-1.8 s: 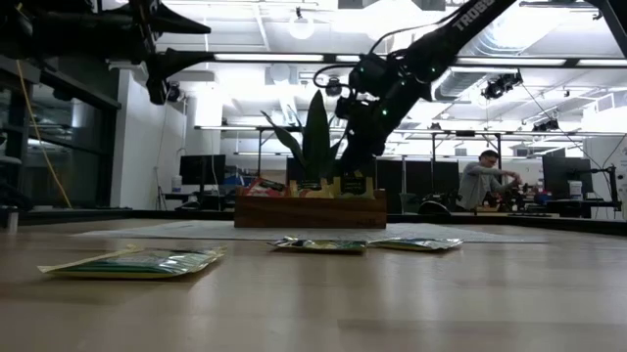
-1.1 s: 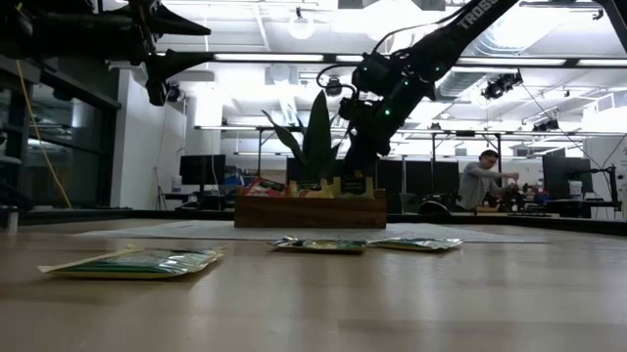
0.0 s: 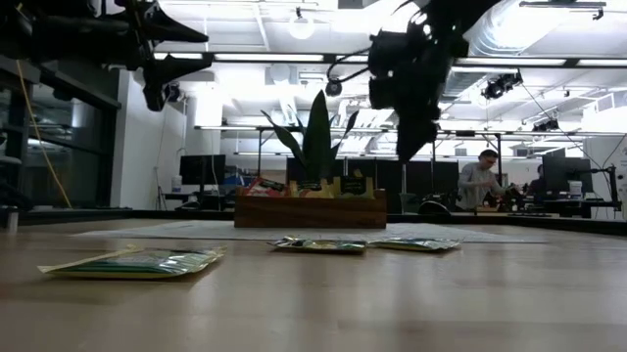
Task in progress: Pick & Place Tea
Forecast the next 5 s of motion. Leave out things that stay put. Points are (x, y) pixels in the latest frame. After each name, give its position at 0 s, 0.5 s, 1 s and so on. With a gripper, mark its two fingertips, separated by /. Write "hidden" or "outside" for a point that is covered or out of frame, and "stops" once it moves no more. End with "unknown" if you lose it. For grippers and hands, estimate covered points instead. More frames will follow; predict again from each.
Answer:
green and yellow tea packet: (415, 244) (415, 244) (415, 244) (415, 244) (415, 244) (413, 244) (407, 245) (403, 238) (402, 225) (401, 212) (396, 221)
robot's left gripper: (211, 60)/(208, 36) (205, 63)/(199, 39) (193, 59)/(183, 32) (190, 61)/(179, 34) (193, 71)/(185, 44) (195, 76)/(189, 51) stops
robot's right gripper: (397, 154)/(399, 164) (408, 146)/(415, 160) (417, 184)/(424, 200) (442, 198)/(425, 201) (464, 235)/(438, 230) (463, 243)/(436, 239) (464, 255)/(436, 251) (446, 251)/(435, 250) (440, 251)/(440, 251) (412, 208)/(412, 208) (389, 130)/(389, 130)

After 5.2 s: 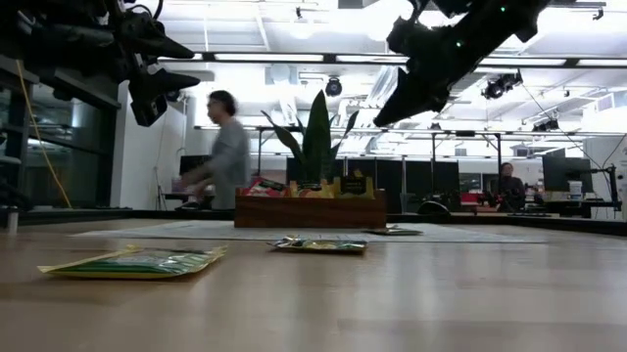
green and yellow tea packet: (393, 232) (393, 232) (393, 232) (393, 232) (389, 229) (386, 225) (375, 196) (348, 137) (322, 79) (307, 48) (306, 47)
robot's left gripper: (198, 78)/(193, 54) (199, 79)/(194, 55) (197, 84)/(193, 59) (195, 88)/(191, 64) (196, 89)/(192, 65) (196, 90)/(193, 66) (199, 92)/(198, 69) (225, 70)/(224, 45) (272, 48)/(270, 23) (297, 74)/(297, 55) (302, 62)/(302, 44)
robot's right gripper: (375, 124)/(375, 124) (382, 180)/(382, 181) (394, 200)/(390, 203) (411, 226)/(401, 224) (411, 240)/(404, 239) (409, 247)/(408, 247) (394, 199)/(394, 199) (355, 118)/(355, 118) (330, 89)/(330, 89) (319, 62)/(319, 62) (321, 66)/(321, 66)

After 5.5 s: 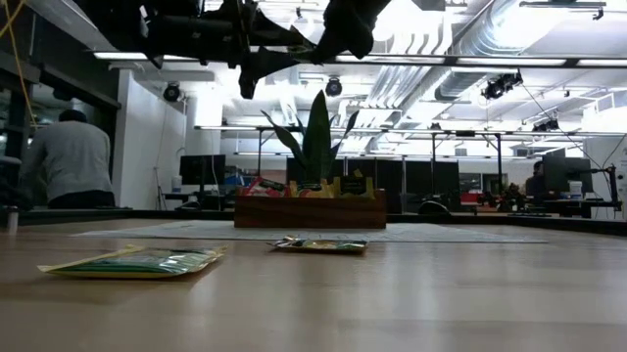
green and yellow tea packet: (306, 47) (304, 46) (304, 44) (304, 40) (304, 37) (305, 34) (304, 32) (303, 36) (310, 55) (330, 89) (354, 143)
robot's left gripper: (303, 56)/(303, 38) (303, 52)/(303, 52) (301, 61)/(301, 61) (296, 48)/(296, 48) (297, 37)/(297, 37) (296, 38)/(296, 38) (296, 37)/(296, 37) (295, 40)/(295, 40) (297, 58)/(296, 51) (280, 116)/(282, 89) (267, 112)/(270, 89)
robot's right gripper: (314, 62)/(314, 62) (314, 62)/(314, 62) (318, 4)/(320, 5) outside outside/(318, 5) (308, 9)/(308, 27) (299, 18)/(298, 39) (299, 25)/(298, 35) (298, 38)/(298, 38) (330, 77)/(330, 77) (347, 132)/(347, 132)

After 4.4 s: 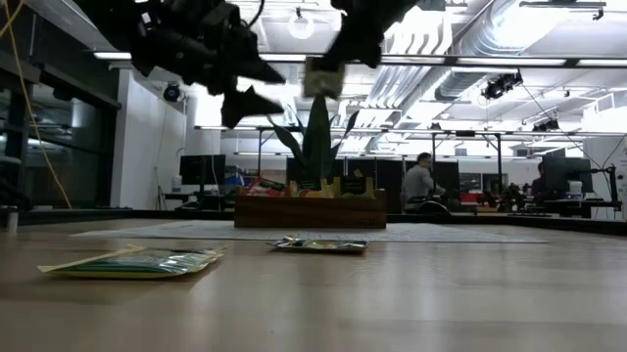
green and yellow tea packet: (324, 77) (354, 137) (354, 168) (355, 180) (356, 191) (356, 201) stops
robot's left gripper: (287, 104)/(287, 76) (267, 115)/(270, 92) (267, 111)/(270, 87) (267, 111)/(270, 86) (267, 111)/(271, 84) (267, 111)/(271, 84) (267, 111)/(271, 84) (267, 111)/(271, 85) (264, 113)/(267, 86) (225, 133)/(225, 109) (213, 143)/(205, 114)
robot's right gripper: (318, 63)/(318, 63) (349, 122)/(349, 122) (350, 152)/(350, 152) (353, 158)/(353, 158) (349, 171)/(349, 171) (352, 185)/(352, 185) (344, 178)/(344, 178) (341, 175)/(341, 175) (334, 150)/(334, 152) (332, 109)/(329, 122) (324, 115)/(328, 130)

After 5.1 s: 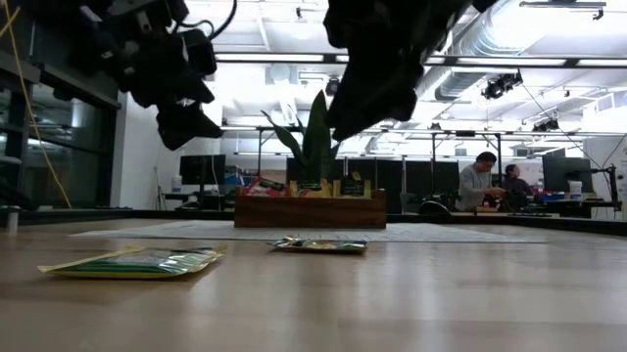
green and yellow tea packet: (318, 245) (318, 245) (318, 245) (318, 245) (307, 244) (298, 243) (291, 243) (287, 242) (284, 243) (288, 226) (307, 173)
robot's left gripper: (220, 134)/(211, 101) (223, 157)/(222, 119) (234, 203)/(243, 164) (244, 205)/(254, 166) (244, 206)/(255, 168) (238, 218)/(258, 179) (232, 257)/(265, 217) (258, 257)/(294, 220) (264, 250)/(266, 249) (263, 245)/(263, 244) (289, 169)/(289, 169)
robot's right gripper: (328, 123)/(334, 137) (348, 169)/(352, 180) (354, 195)/(358, 204) (348, 208)/(351, 215) (345, 249)/(351, 250) (332, 267)/(341, 266) (326, 262)/(336, 263) (320, 256)/(330, 259) (319, 256)/(330, 259) (327, 198)/(334, 209) (316, 99)/(325, 126)

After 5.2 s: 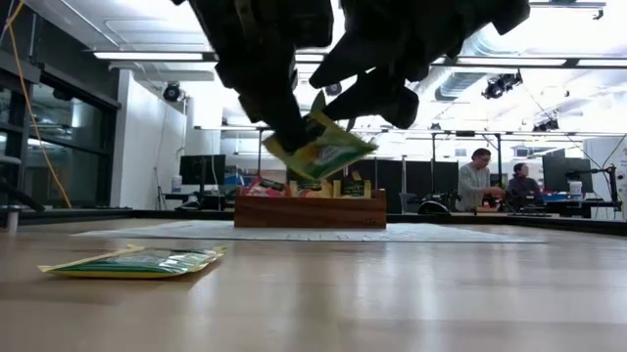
green and yellow tea packet: (318, 146) (319, 144) (323, 141) (326, 140) (328, 140) (329, 142) (334, 158) (342, 154) (350, 130) (360, 158) (352, 186)
robot's left gripper: (303, 145)/(303, 145) (304, 139)/(304, 139) (306, 138)/(306, 138) (313, 134)/(313, 134) (315, 133)/(315, 133) (314, 133)/(314, 132) (292, 152)/(294, 141) (238, 122)/(240, 116) (208, 108)/(208, 87) (207, 87)/(202, 55) (205, 89)/(201, 57)
robot's right gripper: (312, 88)/(320, 118) (313, 87)/(321, 119) (316, 95)/(321, 114) (317, 99)/(320, 110) (321, 103)/(321, 103) (321, 103)/(321, 104) (332, 124)/(332, 124) (335, 115)/(335, 115) (350, 95)/(350, 95) (369, 133)/(369, 133) (350, 164)/(350, 164)

